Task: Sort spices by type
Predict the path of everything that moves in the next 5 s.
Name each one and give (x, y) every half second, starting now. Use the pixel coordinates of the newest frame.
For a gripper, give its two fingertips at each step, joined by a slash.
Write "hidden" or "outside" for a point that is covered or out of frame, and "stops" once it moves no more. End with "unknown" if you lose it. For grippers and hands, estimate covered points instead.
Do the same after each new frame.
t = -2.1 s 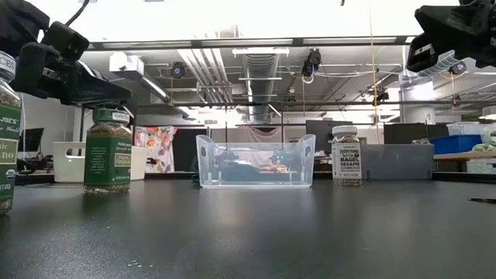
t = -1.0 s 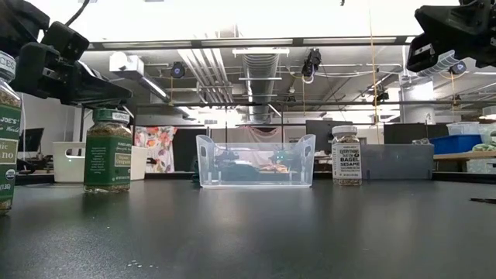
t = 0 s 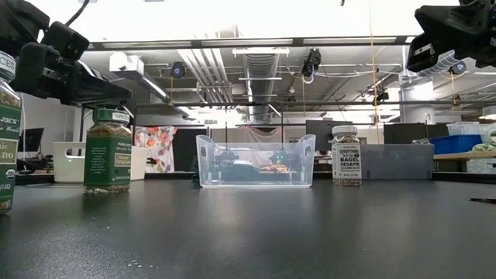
left gripper: (132, 95)/(126, 102) (132, 95)/(126, 102) (132, 95)/(126, 102) (132, 95)/(126, 102) (132, 95)/(126, 102) (132, 95)/(126, 102) (136, 86)/(133, 90) (137, 52)/(134, 56) (142, 36)/(140, 39) (124, 45)/(128, 43) (108, 58)/(118, 52)
right gripper: (415, 12)/(419, 17) (415, 12)/(419, 17) (415, 12)/(419, 17) (415, 12)/(419, 17) (415, 12)/(419, 17) (415, 13)/(418, 18) (415, 13)/(418, 18) (413, 2)/(416, 3) (394, 11)/(393, 16) (386, 10)/(384, 15) (381, 9)/(379, 14)

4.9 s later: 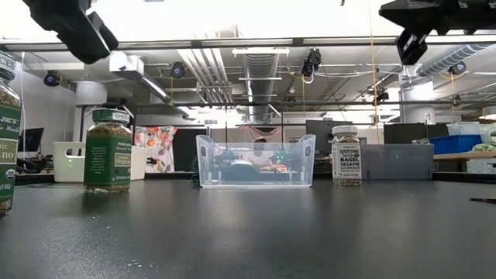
green-labelled oregano jar: (108, 151) (108, 151) (108, 151) (108, 151) (108, 151) (108, 151) (110, 148) (119, 133) (150, 94) (171, 57) (171, 55)
left gripper: (109, 53)/(117, 46) (108, 75)/(120, 77) (108, 94)/(123, 102) (113, 104)/(127, 106) (114, 111)/(129, 111) (110, 120)/(127, 118) (111, 127)/(124, 124) (120, 110)/(129, 107) (148, 69)/(155, 70) (167, 33)/(172, 33) (172, 35)/(168, 36)
right gripper: (381, 8)/(380, 13) (380, 15)/(378, 20) (379, 22)/(377, 27) (377, 30)/(377, 34) (377, 26)/(376, 30) (377, 29)/(377, 33) stops

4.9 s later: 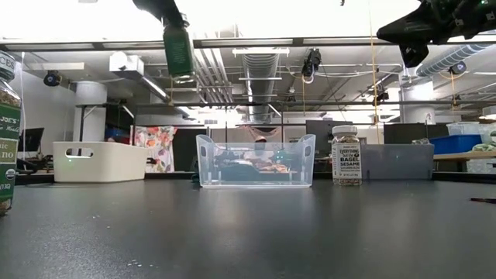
green-labelled oregano jar: (179, 50) (137, 77) (121, 102) (119, 103) (122, 110) (121, 121) (117, 133) (112, 146) (113, 149) (118, 154) (120, 156)
left gripper: (179, 28)/(176, 30) (143, 61)/(136, 61) (130, 89)/(125, 86) (125, 90)/(126, 88) (127, 97)/(124, 95) (127, 107)/(122, 106) (124, 120)/(122, 117) (121, 132)/(122, 129) (122, 135)/(124, 132) (124, 135)/(115, 136) (127, 131)/(111, 135)
right gripper: (377, 31)/(377, 36) (378, 34)/(377, 38) (379, 36)/(378, 41) (378, 40)/(378, 45) (372, 45)/(372, 50) (368, 48)/(367, 53) stops

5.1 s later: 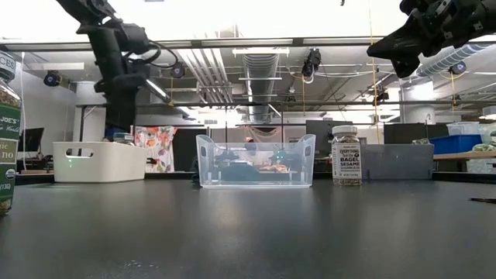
left gripper: (128, 130)/(111, 135) (127, 132)/(112, 136) (127, 134)/(113, 136) (131, 127)/(119, 129) (146, 91)/(142, 89) (153, 71)/(150, 71) (160, 51)/(157, 53) (164, 47)/(161, 49) (167, 43)/(165, 45) (171, 39)/(168, 41) (175, 46)/(172, 49)
right gripper: (368, 50)/(367, 54) (368, 50)/(367, 54) (368, 50)/(367, 54) (368, 50)/(367, 54) (367, 50)/(366, 55) (347, 67)/(349, 70) (327, 84)/(332, 85) (331, 94)/(341, 96) (335, 104)/(350, 106) (339, 114)/(359, 117) (333, 128)/(361, 131)

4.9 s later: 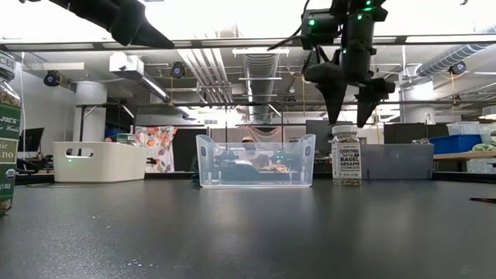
white-labelled bagel seasoning jar: (346, 156) (348, 156) (351, 156) (324, 118) (298, 102) (273, 115) (258, 130) (259, 146) (261, 152) stops
right gripper: (332, 124)/(360, 128) (336, 142)/(362, 142) (340, 145)/(362, 139) (316, 105)/(339, 105) (290, 87)/(314, 89) (263, 101)/(288, 103) (247, 116)/(272, 116) (249, 132)/(273, 130) (249, 135)/(274, 135) (247, 129)/(274, 132) (256, 102)/(275, 106)

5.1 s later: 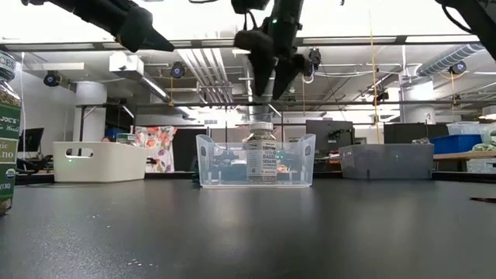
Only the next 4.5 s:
right gripper: (258, 96)/(275, 100) (280, 110)/(283, 110) (280, 131)/(283, 131) (276, 139)/(279, 140) (272, 138)/(275, 139) (267, 137)/(270, 138) (261, 136)/(264, 137) (257, 133)/(260, 134) (253, 129)/(256, 130) (250, 119)/(253, 120)

